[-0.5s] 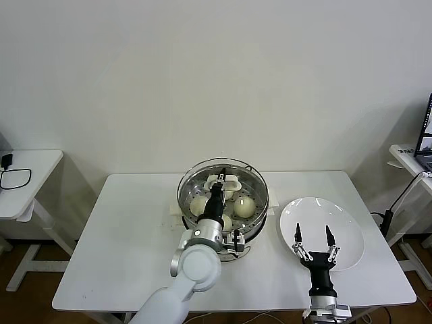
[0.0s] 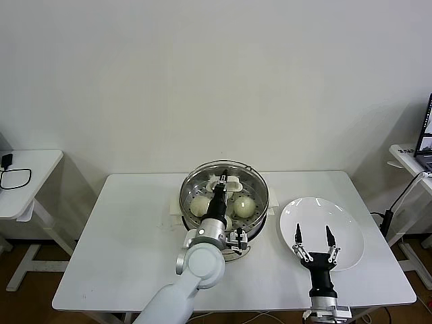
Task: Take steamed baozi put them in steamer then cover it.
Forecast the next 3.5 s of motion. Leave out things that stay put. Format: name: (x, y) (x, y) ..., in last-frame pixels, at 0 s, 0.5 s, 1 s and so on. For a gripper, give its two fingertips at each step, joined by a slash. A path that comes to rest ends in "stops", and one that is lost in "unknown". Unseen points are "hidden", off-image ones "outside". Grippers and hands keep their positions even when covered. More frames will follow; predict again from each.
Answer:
robot's left gripper: (226, 170)/(226, 173) (226, 172)/(226, 175) (226, 175)/(225, 178) (224, 175)/(224, 184) (218, 179)/(222, 198) (178, 184)/(205, 200) (141, 197)/(174, 205) (129, 203)/(162, 208)
robot's right gripper: (330, 228)/(301, 226) (330, 228)/(300, 225) (328, 228)/(299, 226) (328, 228)/(299, 226) (328, 228)/(299, 227) (333, 227)/(303, 226) (337, 218)/(306, 217) (336, 216)/(305, 215)

